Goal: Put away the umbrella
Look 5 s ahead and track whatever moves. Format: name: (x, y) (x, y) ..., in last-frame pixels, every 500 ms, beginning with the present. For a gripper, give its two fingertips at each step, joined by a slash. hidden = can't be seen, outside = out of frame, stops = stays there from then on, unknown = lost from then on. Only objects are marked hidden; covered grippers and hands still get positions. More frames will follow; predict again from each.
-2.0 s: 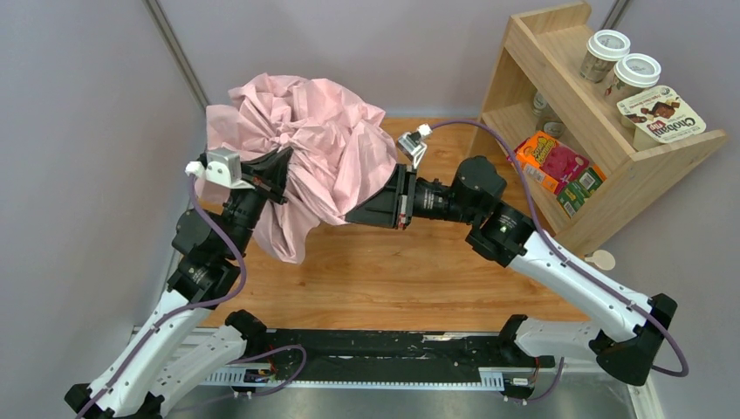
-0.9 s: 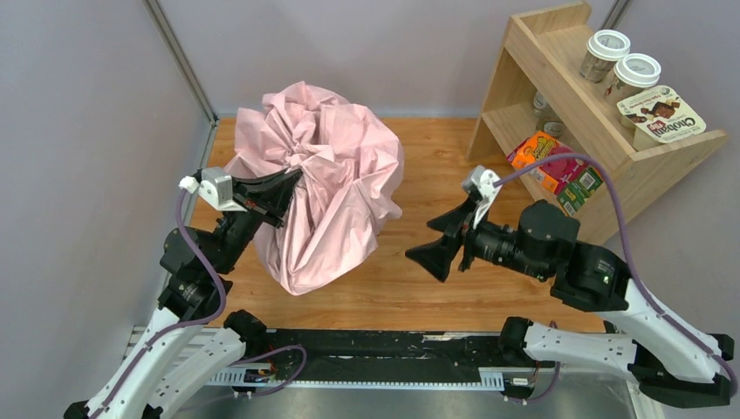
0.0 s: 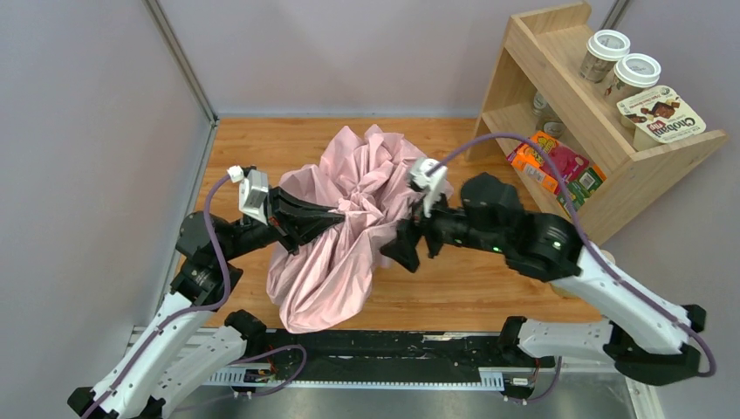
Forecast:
pink folding umbrella: (347, 222) (355, 228) (354, 227) (347, 223) (340, 224) (344, 223) (346, 220) (339, 221) (323, 214) (316, 210) (313, 213)
robot's left gripper: (344, 213)/(344, 213) (345, 227)/(345, 227) (340, 229)/(340, 229) (334, 203)/(334, 203) (345, 211)/(345, 211) (343, 213)/(343, 213) (336, 207)/(336, 207) stops
robot's right gripper: (381, 249)/(402, 217) (422, 262)/(442, 226) (434, 237)/(462, 207) (392, 258)/(408, 222) (352, 249)/(365, 214) (357, 246)/(372, 212) (389, 255)/(403, 220) (356, 248)/(363, 215) (336, 249)/(339, 216) (319, 247)/(321, 220) (317, 243)/(316, 236)

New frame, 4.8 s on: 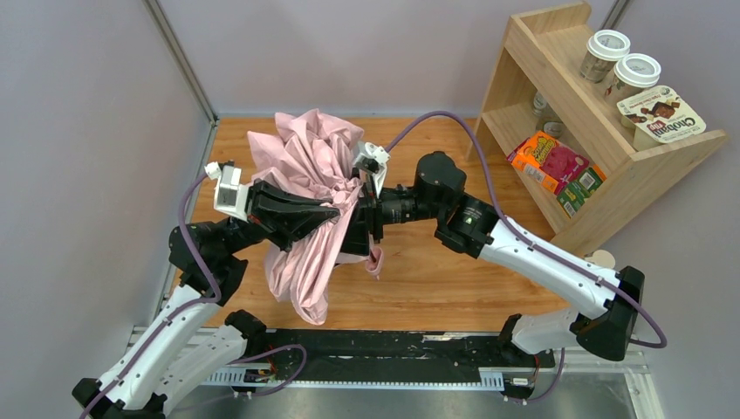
pink folding umbrella: (314, 209) (311, 216) (378, 202) (411, 196) (410, 216) (409, 209) (409, 201) (410, 195) (406, 193) (398, 180) (424, 102)
robot's left gripper: (341, 206)/(341, 206) (342, 204)/(342, 204) (298, 166)/(314, 174) (355, 207)/(367, 212) (356, 238)/(356, 238) (336, 223)/(344, 240) (310, 195)/(329, 207) (355, 199)/(368, 205) (351, 198)/(351, 198) (329, 202)/(345, 211) (291, 202)/(314, 205)
robot's right gripper: (318, 247)/(317, 226) (319, 243)/(318, 236) (363, 206)/(368, 203) (384, 197)/(391, 195) (407, 230)/(411, 227) (405, 219)/(409, 216) (408, 200)/(414, 198) (405, 193)/(411, 191) (404, 194)/(410, 192) (401, 190)/(406, 188) (402, 118)/(410, 114)

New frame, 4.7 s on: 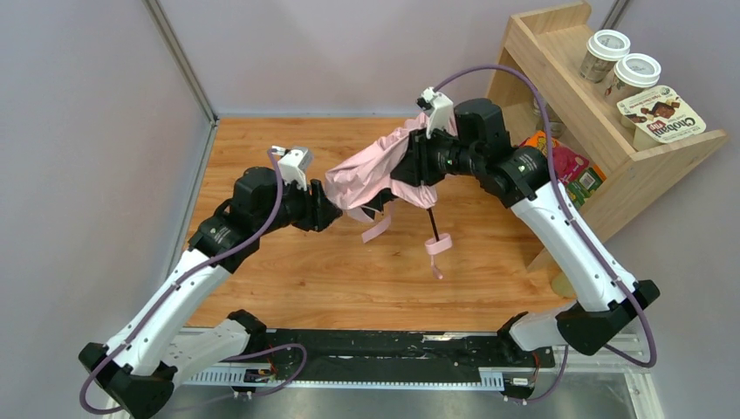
pink folding umbrella: (393, 170) (448, 50) (424, 109) (398, 170) (380, 214) (379, 216) (381, 218) (384, 223) (386, 231) stops
robot's left gripper: (328, 206)/(341, 210) (265, 203)/(288, 205) (264, 226)/(284, 226) (259, 238)/(278, 237) (300, 261)/(314, 252) (330, 258)/(339, 250) (323, 248)/(330, 243) (328, 260)/(335, 254) (330, 260)/(340, 251) (342, 256)/(352, 238) (348, 254)/(358, 233)
robot's right gripper: (394, 174)/(400, 171) (409, 81)/(417, 76) (377, 191)/(377, 185) (380, 243)/(382, 237) (369, 259)/(371, 253) (368, 260)/(370, 254) (367, 270)/(376, 251) (372, 269)/(378, 257) (370, 266)/(373, 262) stops

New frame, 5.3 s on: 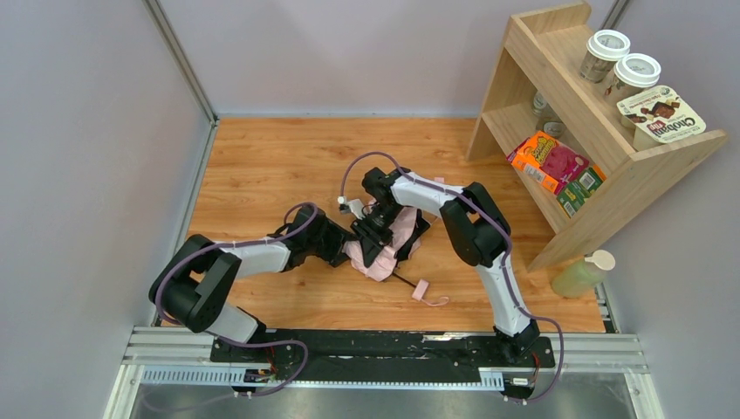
robot's left gripper: (352, 254)/(359, 238) (356, 243)/(356, 243) (350, 248)/(350, 248) stops
robot's right gripper: (367, 266)/(369, 264) (364, 266)/(374, 258) (364, 267)/(382, 237) (354, 265)/(369, 236) (386, 202)/(408, 193) (402, 212)/(415, 209) (384, 226)/(392, 224) (365, 260)/(370, 262) (389, 209)/(409, 212) (410, 203)/(426, 200) (407, 206)/(416, 202)

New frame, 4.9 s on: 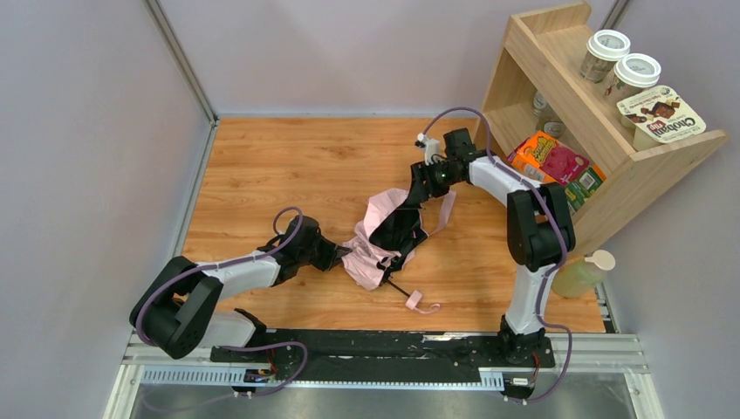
robot's right gripper: (407, 202)/(419, 198) (407, 206)/(407, 206) (395, 257)/(395, 257) (395, 253)/(407, 252) (426, 223)/(454, 236) (431, 230)/(432, 232) (396, 186)/(396, 186) (412, 197)/(440, 203) (357, 200)/(377, 190) (368, 218)/(378, 215) (384, 260)/(397, 256)

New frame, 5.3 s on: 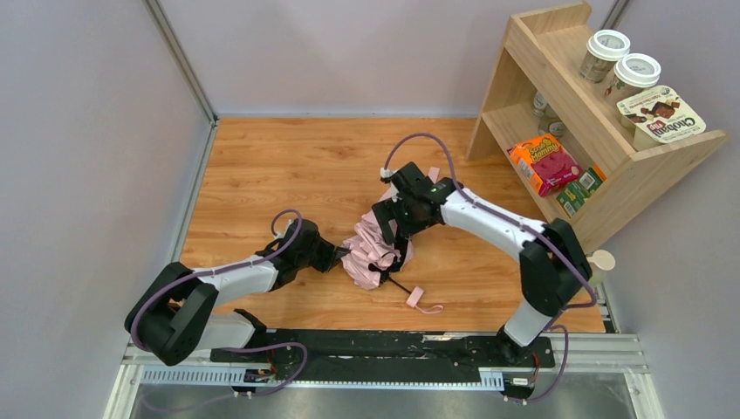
pink folding umbrella: (379, 241) (379, 238) (379, 233) (370, 231) (351, 232) (347, 234) (348, 234) (350, 235) (353, 237) stops
robot's left gripper: (347, 252)/(347, 252) (347, 252)/(347, 252) (346, 252)/(346, 252) (334, 249)/(336, 244) (312, 245)/(323, 229) (315, 267)/(323, 246) (318, 269)/(327, 248) (324, 261)/(329, 250) (329, 261)/(333, 251) stops
robot's right gripper: (386, 243)/(414, 230) (352, 279)/(367, 246) (365, 273)/(371, 261) (356, 271)/(360, 266) (335, 270)/(338, 268) (335, 271)/(338, 269) (335, 270)/(337, 269) (336, 269)/(338, 268) (338, 268)/(344, 264) (341, 274)/(356, 247) (338, 278)/(347, 255)

